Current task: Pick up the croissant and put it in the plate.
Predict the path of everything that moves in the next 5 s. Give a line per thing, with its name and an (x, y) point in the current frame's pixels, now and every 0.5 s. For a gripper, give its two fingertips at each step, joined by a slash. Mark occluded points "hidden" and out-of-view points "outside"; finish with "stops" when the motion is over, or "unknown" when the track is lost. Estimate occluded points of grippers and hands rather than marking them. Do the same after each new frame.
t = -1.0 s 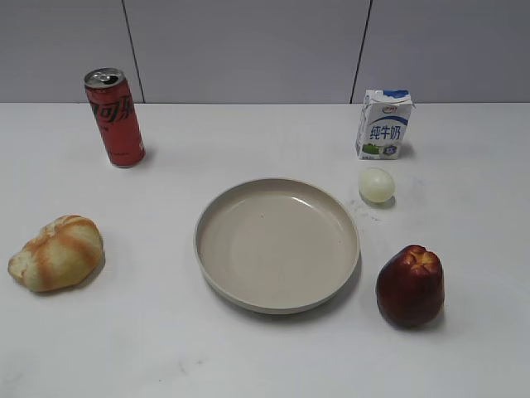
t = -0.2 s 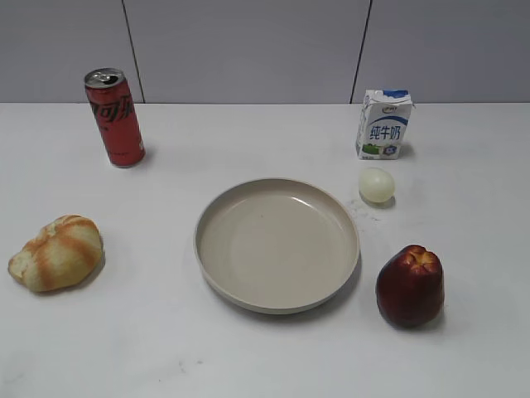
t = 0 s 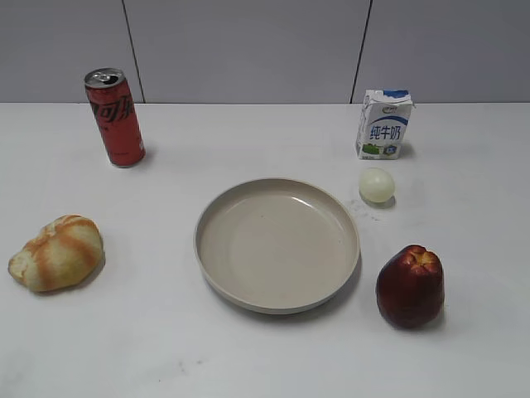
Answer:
golden striped croissant: (56, 254) (56, 254) (56, 254) (56, 254) (56, 254) (61, 250) (120, 206) (250, 178) (275, 235) (276, 246) (276, 246)
robot's left gripper: outside outside (22, 223)/(74, 235) (62, 242)/(107, 257) (78, 263)/(119, 276) (83, 265)/(102, 272) (139, 203)/(152, 213) (290, 192)/(294, 212) (296, 238)/(300, 263) (292, 227)/(302, 282) (223, 153)/(250, 190)

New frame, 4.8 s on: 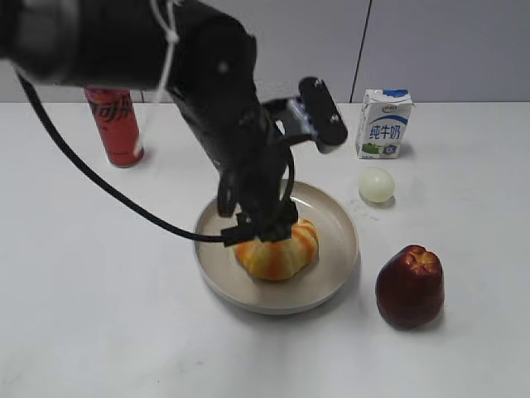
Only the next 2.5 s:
robot's left gripper: (292, 189)/(308, 242) (118, 156)/(153, 177) outside/(42, 180) outside outside outside

